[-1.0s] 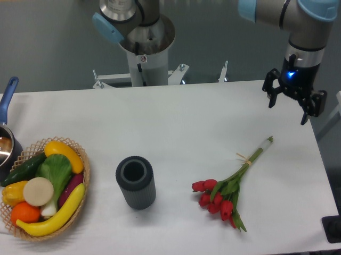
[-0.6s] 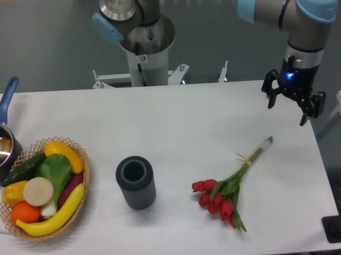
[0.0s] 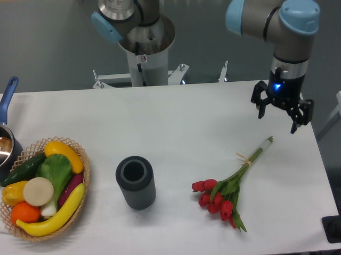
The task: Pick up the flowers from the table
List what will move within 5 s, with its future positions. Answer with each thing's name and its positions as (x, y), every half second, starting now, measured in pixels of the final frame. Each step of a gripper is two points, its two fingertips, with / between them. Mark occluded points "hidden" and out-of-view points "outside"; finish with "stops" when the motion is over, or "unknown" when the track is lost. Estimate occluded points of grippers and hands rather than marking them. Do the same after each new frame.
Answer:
red tulip bouquet: (230, 188) (230, 188) (230, 188) (230, 188) (230, 188) (231, 188) (233, 190) (238, 194) (248, 185) (260, 173) (271, 160)
gripper: (292, 131)/(262, 118) (276, 145)/(246, 132) (261, 168)/(233, 156) (251, 188)/(225, 174) (248, 192)/(223, 177) (244, 192)/(223, 179) (240, 190)/(228, 183) (240, 190)/(232, 185) (259, 186)/(250, 181) (271, 168)/(258, 164) (275, 159)/(262, 155)

